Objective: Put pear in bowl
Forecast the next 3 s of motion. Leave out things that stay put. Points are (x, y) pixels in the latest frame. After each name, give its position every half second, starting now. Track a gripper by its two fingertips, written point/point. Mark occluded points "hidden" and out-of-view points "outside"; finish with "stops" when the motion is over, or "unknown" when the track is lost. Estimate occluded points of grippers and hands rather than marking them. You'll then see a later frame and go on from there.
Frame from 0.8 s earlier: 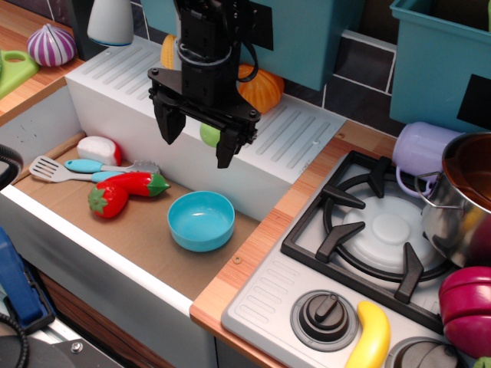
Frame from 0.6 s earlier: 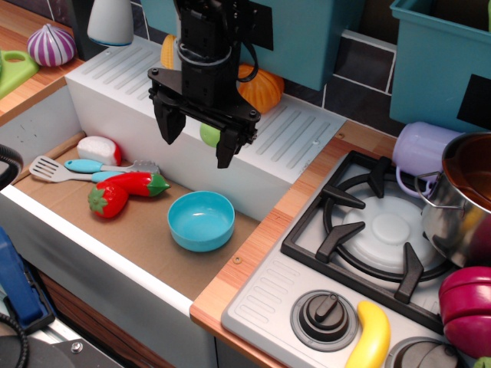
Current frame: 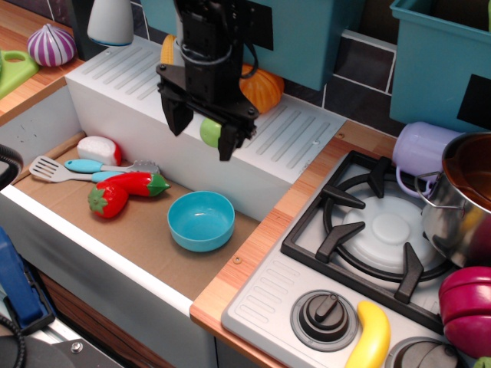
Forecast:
green toy pear: (217, 131) (216, 132) (210, 136) (204, 140) (199, 163) (194, 205) (188, 210)
black robot gripper: (176, 135)/(225, 159) (183, 121)/(226, 147) (183, 128)/(225, 152) (184, 136)/(223, 156) (185, 147)/(224, 167) (185, 161)/(226, 182) (181, 159)/(224, 182)

